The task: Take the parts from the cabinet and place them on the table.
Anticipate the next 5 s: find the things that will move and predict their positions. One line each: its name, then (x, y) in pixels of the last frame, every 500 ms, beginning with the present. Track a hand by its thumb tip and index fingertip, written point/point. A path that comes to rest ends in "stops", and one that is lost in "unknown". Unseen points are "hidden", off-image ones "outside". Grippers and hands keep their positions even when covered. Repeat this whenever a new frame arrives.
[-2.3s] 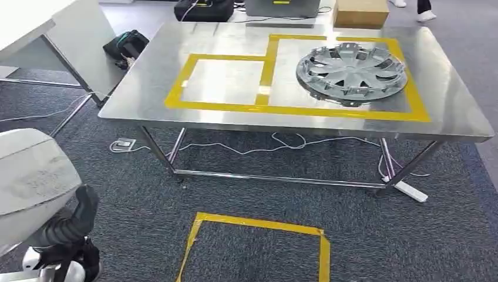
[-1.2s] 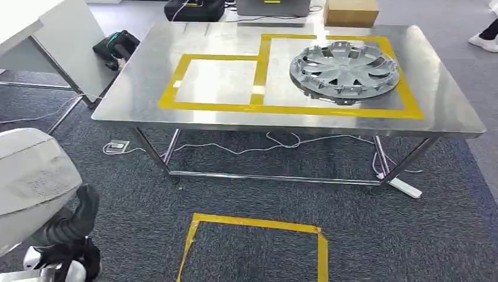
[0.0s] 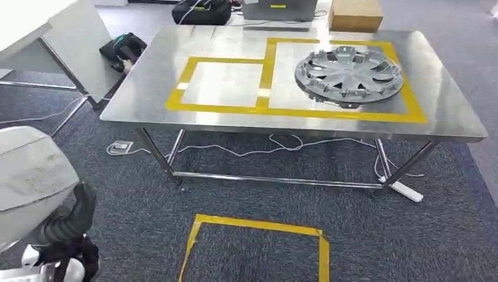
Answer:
white curved mirror cover: (27, 184) (31, 182) (30, 179) (30, 180) (26, 180) (8, 195) (26, 190) (80, 178) (134, 166) (192, 145) (204, 143)
left robot hand: (81, 187)/(55, 178) (88, 184)/(63, 175) (86, 182)/(61, 172) (85, 183)/(59, 174) (79, 184)/(53, 174) (48, 201)/(24, 191) (58, 198)/(36, 186) (99, 193)/(81, 175) (140, 188)/(126, 163) (176, 170)/(165, 149) (187, 167)/(177, 155)
seated person's hand: outside outside outside (224, 12)/(217, 13) (234, 20)/(226, 21) (236, 30)/(228, 32) (230, 27)/(222, 28) (224, 28)/(216, 29) (218, 28)/(211, 29) (221, 26)/(213, 28) (226, 27)/(219, 28)

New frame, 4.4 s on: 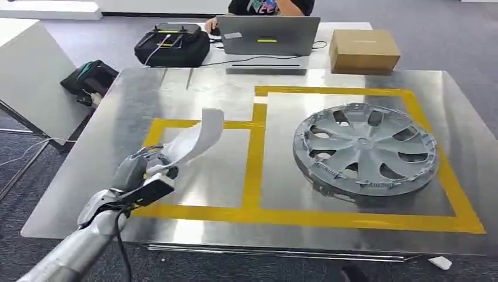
white curved mirror cover: (189, 146) (202, 143) (216, 146) (221, 151) (226, 157) (226, 158) (222, 153) (219, 159) (219, 161) stops
left robot hand: (174, 171)/(163, 147) (185, 167)/(175, 154) (195, 168)/(186, 156) (194, 172)/(189, 155) (193, 176)/(193, 153) (192, 181)/(191, 151) (196, 188)/(189, 156) (185, 179)/(176, 149) (161, 191)/(156, 151) (131, 210)/(141, 147) (10, 257)/(70, 176)

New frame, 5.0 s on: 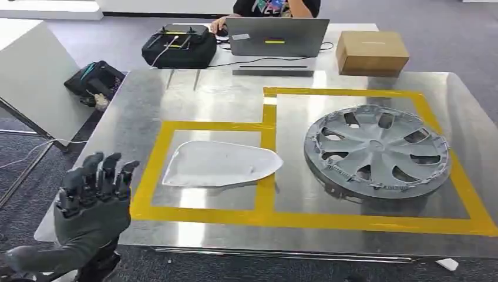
white curved mirror cover: (220, 164) (221, 157) (221, 146) (216, 135) (212, 123) (217, 110) (216, 99) (226, 86) (228, 76) (228, 66) (214, 60)
left robot hand: (10, 257)/(70, 176) (0, 265)/(0, 167) (0, 264)/(0, 172) (0, 262)/(0, 172) (0, 258)/(0, 163) (0, 256)/(0, 154) (0, 252)/(1, 152) (0, 248)/(3, 153) (0, 248)/(2, 154) stops
seated person's hand: (226, 28)/(218, 30) (229, 30)/(221, 31) (231, 26)/(223, 27) (228, 23)/(220, 24) (225, 20)/(218, 21) (228, 14)/(221, 15) (221, 12)/(214, 12) outside outside outside outside

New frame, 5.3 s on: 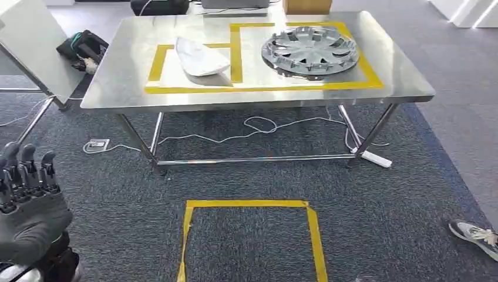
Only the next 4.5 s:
white curved mirror cover: (200, 58) (160, 62) (112, 67) (65, 76) (14, 92) hidden hidden hidden hidden hidden
standing person's hand: outside outside outside outside (451, 77)/(461, 80) (397, 64)/(406, 67) (346, 55)/(356, 57) (302, 51)/(311, 53) (258, 47)/(266, 49) (207, 47)/(214, 48)

